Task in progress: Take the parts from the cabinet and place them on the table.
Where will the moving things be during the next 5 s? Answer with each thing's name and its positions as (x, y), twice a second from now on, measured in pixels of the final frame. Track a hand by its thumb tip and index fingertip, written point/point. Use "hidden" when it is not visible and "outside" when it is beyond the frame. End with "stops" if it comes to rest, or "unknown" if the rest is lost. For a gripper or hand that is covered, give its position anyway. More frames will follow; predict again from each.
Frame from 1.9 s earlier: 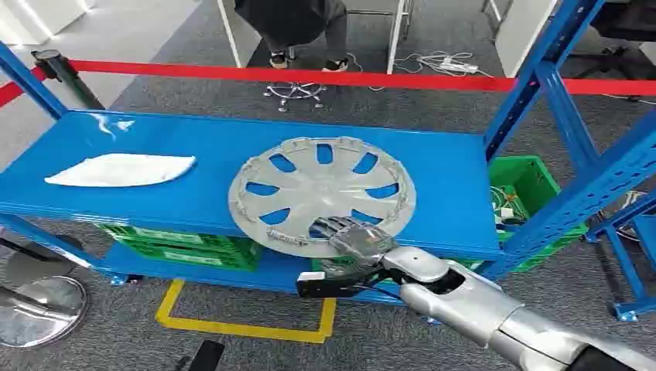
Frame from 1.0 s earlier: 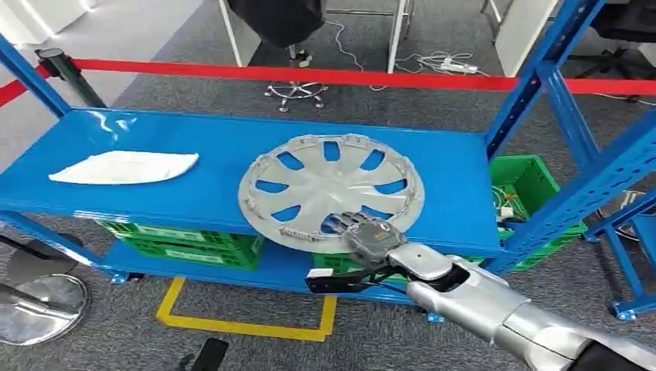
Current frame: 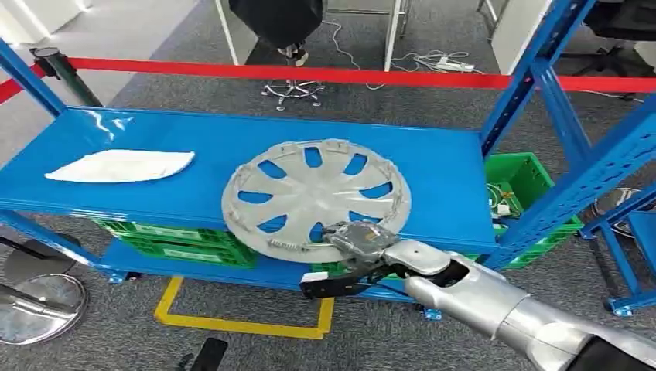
gray plastic wheel cover: (317, 199) (320, 215) (315, 221) (337, 215) (337, 211) (337, 212) (323, 207) (309, 202) (299, 198) (285, 196) (224, 200)
right robot hand: (332, 247)/(322, 237) (330, 260)/(321, 253) (332, 267)/(323, 261) (342, 260)/(333, 254) (350, 253)/(340, 246) (347, 253)/(337, 246) (338, 237)/(327, 226) (328, 220)/(316, 206) (320, 207)/(307, 190) (304, 207)/(288, 190) (250, 213)/(227, 194)

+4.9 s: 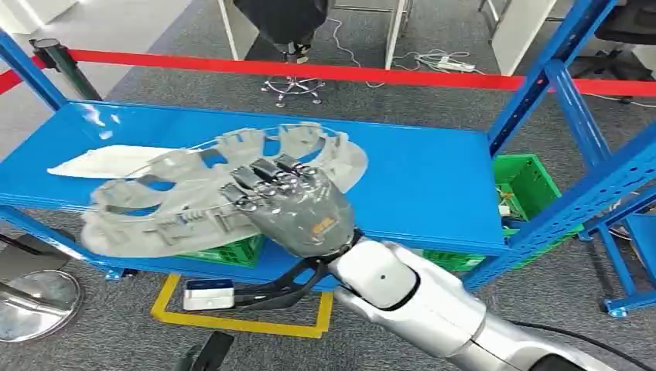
gray plastic wheel cover: (224, 193) (220, 228) (205, 244) (254, 263) (212, 242) (213, 244) (213, 246) (230, 249) (244, 249) (257, 242) (241, 238)
right robot hand: (251, 212)/(229, 193) (247, 216)/(220, 197) (244, 217)/(215, 200) (244, 215)/(216, 198) (246, 214)/(218, 197) (248, 212)/(220, 195) (249, 210)/(222, 193) (253, 211)/(227, 193) (262, 210)/(238, 193) (271, 207)/(248, 190) (270, 206)/(247, 189)

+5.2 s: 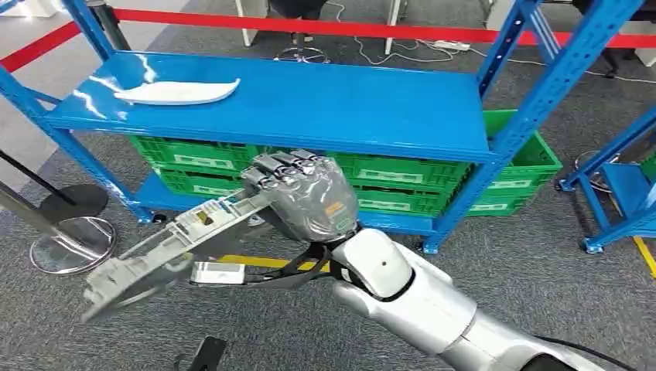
gray plastic wheel cover: (203, 240) (277, 249) (238, 252) (272, 250) (246, 253) (310, 243) (382, 240) (394, 244) (427, 263) (458, 275) (478, 276)
right robot hand: (270, 204)/(247, 187) (269, 207)/(245, 190) (266, 209)/(243, 192) (269, 207)/(246, 190) (269, 207)/(245, 190) (331, 207)/(318, 186) (423, 211)/(422, 188) (442, 213)/(438, 193) (497, 231)/(489, 215) (543, 244)/(531, 231) (567, 246)/(555, 234)

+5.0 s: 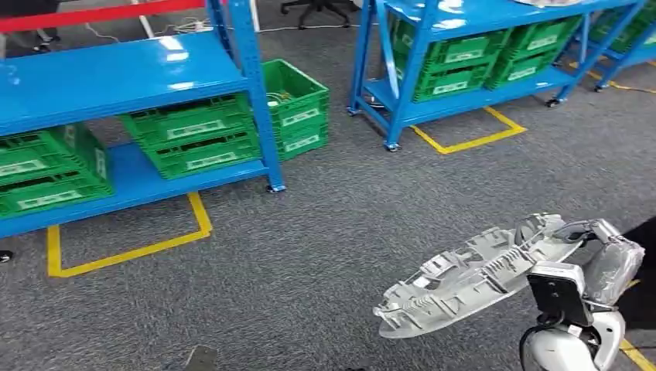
gray plastic wheel cover: (478, 276) (488, 276) (498, 289) (505, 287) (509, 286) (515, 286) (521, 290) (522, 300) (520, 311) (507, 324) (491, 350)
right robot hand: (567, 246)/(555, 234) (575, 246)/(562, 234) (591, 261)/(576, 248) (596, 259)/(580, 247) (603, 259)/(589, 247) (609, 261)/(595, 249) (615, 265)/(600, 253) (613, 275)/(599, 261) (606, 287)/(593, 271) (580, 300)/(568, 284) (541, 342)/(530, 326)
human hand on the right: outside outside (639, 219)/(649, 226) (580, 195)/(590, 201) (522, 172)/(531, 177) (452, 157)/(461, 162) (394, 146)/(404, 150) (336, 145)/(345, 148) (270, 150)/(279, 153) (200, 157)/(209, 160) (141, 173)/(151, 176)

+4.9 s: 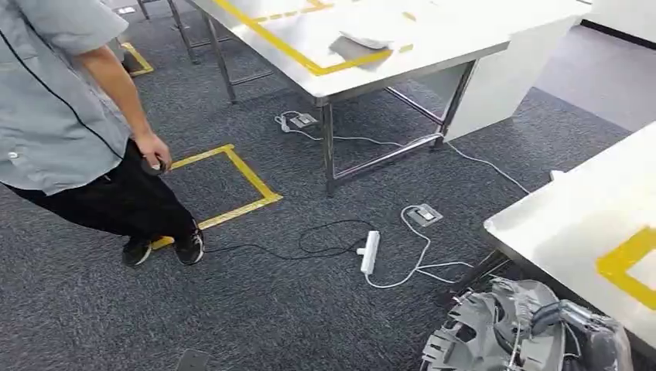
gray plastic wheel cover: (492, 351) (489, 348) (488, 348) (490, 348) (490, 344) (485, 339) (478, 335) (477, 333) (456, 328) (446, 329) (439, 329)
right robot hand: (542, 341)/(531, 325) (538, 347)/(527, 332) (539, 350)/(527, 335) (541, 349)/(530, 333) (555, 341)/(544, 326) (556, 334)/(546, 319) (545, 330)/(537, 314) (534, 323)/(525, 307) (509, 318)/(501, 302) (495, 317)/(485, 300) (486, 316)/(476, 300)
human hand on the right: (157, 168)/(166, 171) (78, 195)/(91, 195) (15, 223)/(27, 224) outside outside outside outside outside outside outside outside

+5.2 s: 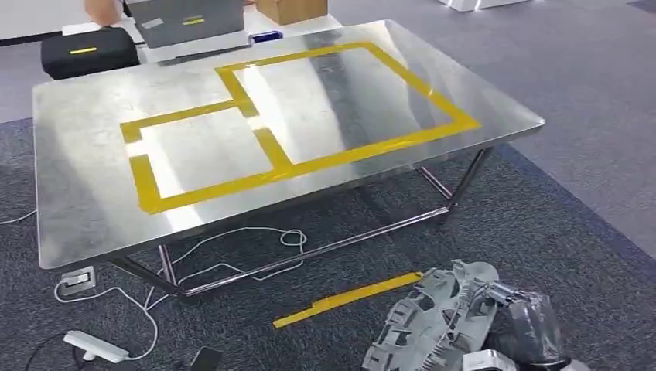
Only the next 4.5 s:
gray plastic wheel cover: (432, 327) (429, 327) (427, 327) (430, 330) (425, 324) (436, 320) (434, 315) (444, 313) (458, 307) (487, 296)
right robot hand: (481, 316)/(472, 299) (478, 316)/(469, 300) (476, 317)/(466, 300) (474, 316)/(464, 299) (474, 313)/(464, 296) (482, 301)/(473, 285) (494, 298)/(484, 283) (515, 292)/(503, 278) (549, 285)/(535, 272) (586, 285)/(571, 273)

